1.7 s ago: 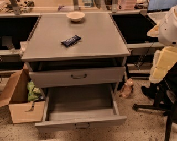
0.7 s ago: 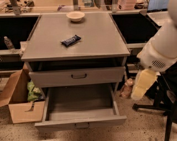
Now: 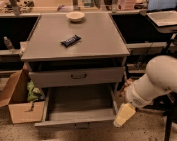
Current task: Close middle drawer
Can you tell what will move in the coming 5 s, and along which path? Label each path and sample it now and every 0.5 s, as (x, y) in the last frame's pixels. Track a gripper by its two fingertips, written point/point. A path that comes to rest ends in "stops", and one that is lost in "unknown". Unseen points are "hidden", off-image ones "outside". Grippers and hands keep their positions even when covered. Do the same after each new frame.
robot gripper: (124, 90)/(117, 125) (124, 88)/(116, 123) (125, 93)/(117, 128) (124, 102)/(118, 136) (121, 112)/(115, 140) (116, 116)/(110, 140) (112, 121)/(108, 140) (107, 133)/(106, 139) (105, 131)/(105, 133) (102, 126)/(102, 128) (101, 124)/(101, 126)

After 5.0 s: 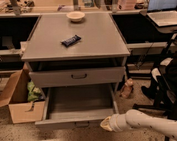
grey drawer with black handle: (81, 106) (81, 104) (81, 102) (80, 101) (80, 101) (80, 99) (80, 98) (80, 97) (80, 96) (80, 95) (80, 93)
robot gripper: (101, 124)/(101, 126) (99, 121)/(99, 123) (95, 119)/(95, 121) (91, 118)/(91, 120) (93, 116)/(93, 118) (94, 114)/(94, 116) (95, 112)/(95, 114) (95, 111)/(95, 113) (95, 110)/(95, 112) (92, 108)/(92, 110) (92, 106)/(92, 108)

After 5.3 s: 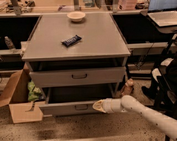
grey drawer with black handle: (80, 93) (80, 92) (80, 90) (80, 89) (80, 89) (80, 88) (80, 87) stops
robot gripper: (93, 105)/(93, 107) (94, 104)/(94, 105) (94, 102)/(94, 104) (95, 101)/(95, 102) (95, 100)/(95, 101) (95, 99)/(95, 101) (94, 98)/(94, 100) stops

